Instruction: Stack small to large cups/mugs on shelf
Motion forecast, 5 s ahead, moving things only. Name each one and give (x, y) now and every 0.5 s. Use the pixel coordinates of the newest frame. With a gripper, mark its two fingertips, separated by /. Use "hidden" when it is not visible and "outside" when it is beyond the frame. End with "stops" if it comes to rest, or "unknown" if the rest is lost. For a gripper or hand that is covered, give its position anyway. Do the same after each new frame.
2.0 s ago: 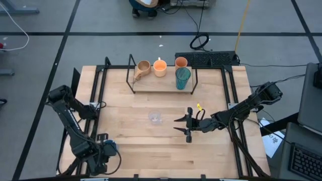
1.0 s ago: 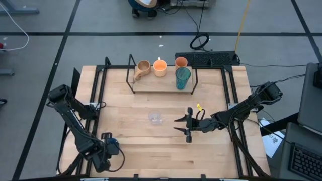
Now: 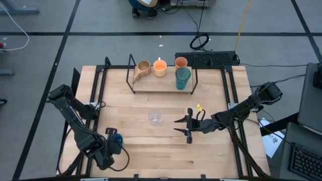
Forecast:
blue plastic cup: (116, 141) (123, 129) (129, 117) (136, 106) (149, 91) (159, 79) stops
robot's left gripper: (115, 149)/(115, 149) (119, 142)/(118, 142) (123, 129)/(123, 129) (130, 112)/(130, 112) (143, 93)/(143, 93) (157, 83)/(157, 83) (160, 80)/(160, 80) stops
robot's right gripper: (174, 128)/(174, 122) (174, 128)/(174, 122) (174, 129)/(174, 123) (174, 129)/(174, 123) (174, 129)/(174, 123) (174, 130)/(174, 124) (174, 128)/(175, 122) (175, 123)/(176, 117) stops

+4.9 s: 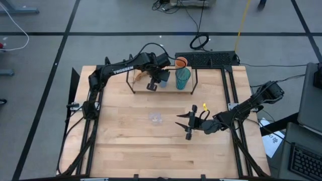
robot's left gripper: (160, 80)/(160, 81) (159, 81)/(159, 82) (161, 79)/(160, 83) (161, 76)/(160, 82) (148, 87)/(146, 93) (138, 98)/(135, 104) (138, 105)/(135, 111) (143, 110)/(141, 117) (151, 114)/(148, 121) (154, 117)/(151, 123) (154, 118)/(151, 124)

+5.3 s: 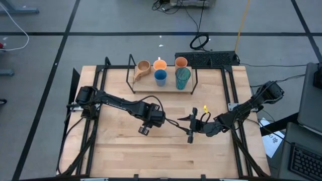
clear plastic cup: hidden hidden hidden hidden hidden hidden (143, 88) (143, 83) stops
robot's left gripper: (154, 120)/(152, 123) (153, 122)/(153, 122) (152, 121)/(152, 121) (151, 118)/(151, 118) (146, 111)/(146, 111) (143, 103)/(143, 103) (142, 92)/(141, 92) (142, 85)/(142, 85) stops

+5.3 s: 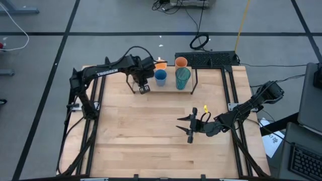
robot's left gripper: (144, 84)/(144, 84) (144, 84)/(144, 85) (144, 83)/(145, 84) (144, 82)/(145, 83) (146, 78)/(147, 80) (135, 69)/(136, 72) (132, 80)/(132, 81) (141, 99)/(141, 99) (141, 112)/(141, 113) (140, 118)/(140, 118) (138, 114)/(138, 115)
robot's right gripper: (176, 126)/(177, 120) (176, 126)/(177, 120) (176, 126)/(177, 120) (176, 126)/(177, 120) (176, 126)/(177, 120) (175, 125)/(177, 119) (180, 120)/(180, 119) (184, 118)/(184, 118) (185, 121)/(185, 121) (188, 122)/(188, 122) (196, 119)/(196, 119)

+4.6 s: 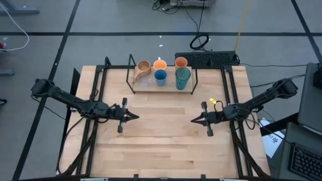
robot's left gripper: (139, 118)/(139, 118) (137, 114)/(137, 114) (132, 112)/(132, 112) (131, 111)/(131, 111) (131, 110)/(131, 111) (130, 110)/(130, 110) (127, 110)/(127, 110) stops
robot's right gripper: (190, 121)/(190, 121) (196, 119)/(196, 119) (198, 118)/(198, 118) (202, 119)/(202, 119) (204, 117)/(204, 117) (203, 113)/(203, 113) stops

